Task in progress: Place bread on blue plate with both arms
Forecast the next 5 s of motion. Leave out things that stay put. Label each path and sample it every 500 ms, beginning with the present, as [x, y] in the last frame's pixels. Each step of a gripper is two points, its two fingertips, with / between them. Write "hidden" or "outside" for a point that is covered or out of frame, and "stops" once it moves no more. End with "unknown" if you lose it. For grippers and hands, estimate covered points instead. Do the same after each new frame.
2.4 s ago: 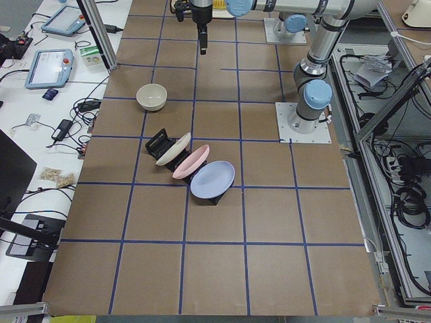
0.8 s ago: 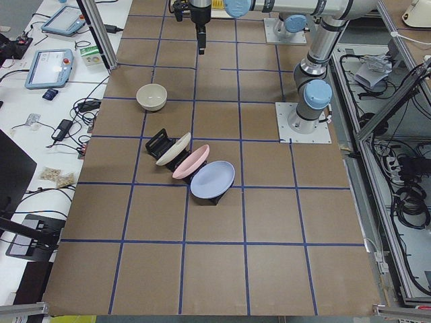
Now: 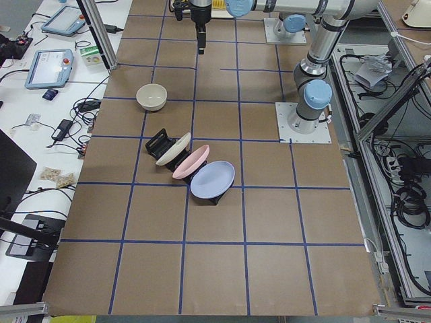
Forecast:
robot's left gripper: [201, 55]/[199, 41] [202, 63]/[200, 49] [216, 113]/[209, 96] [224, 172]/[217, 153] [223, 194]/[217, 175] [228, 199]/[219, 181] [228, 200]/[219, 185] [224, 194]/[223, 193] [223, 192]/[223, 192] [226, 188]/[226, 188] [224, 192]/[224, 192]
robot's right gripper: outside outside outside outside [210, 2]/outside [213, 8]/[216, 2] [215, 8]/[218, 2] [217, 8]/[218, 6] [216, 4]/[217, 2] outside outside

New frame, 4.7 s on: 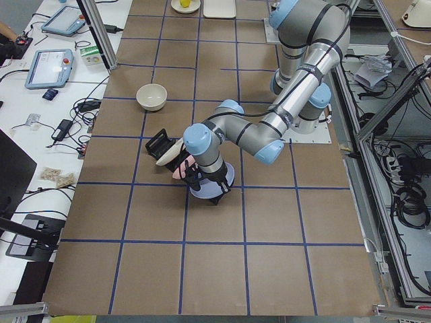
blue plate: [212, 180] [212, 180] [213, 180] [215, 181] [218, 181] [218, 160] [214, 121] [209, 90] [203, 75] [201, 69] [202, 67]
yellow ridged bread: hidden hidden hidden hidden [203, 1] [204, 2] [204, 4] [205, 5] [205, 5] [205, 9] [205, 14]
robot's left gripper: [227, 189]/[227, 189] [224, 198]/[221, 193] [223, 200]/[220, 194] [222, 198]/[221, 197] [222, 195]/[222, 195] [237, 180]/[237, 180] [235, 141]/[235, 141] [202, 98]/[202, 98] [198, 85]/[198, 85] [201, 73]/[201, 73] [203, 73]/[203, 73]
robot's right gripper: outside outside outside outside [202, 2]/[202, 1] [202, 5]/[202, 4] [203, 7]/[204, 6] [204, 8]/[204, 7] [204, 8]/[205, 8] [205, 9]/[206, 8] [205, 14]/[206, 14]

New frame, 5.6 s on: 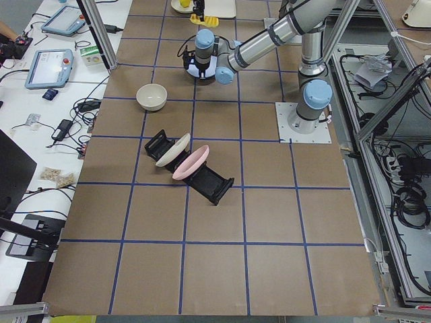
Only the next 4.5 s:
yellow ridged bread: [204, 20] [204, 40] [204, 58] [206, 63] stops
robot's left gripper: [199, 82]/[199, 75] [197, 79]/[197, 65] [202, 58]/[203, 43] [196, 56]/[197, 43] [201, 56]/[201, 42] [201, 55]/[201, 41] [201, 54]/[201, 40] [202, 54]/[202, 41] [204, 57]/[204, 43] [205, 58]/[205, 44]
robot's right gripper: [204, 25]/[204, 24] [201, 42]/[201, 41] [203, 61]/[203, 60] [206, 67]/[206, 66] [206, 70]/[207, 64] [201, 63]/[203, 54] [197, 30]/[200, 21] outside outside outside

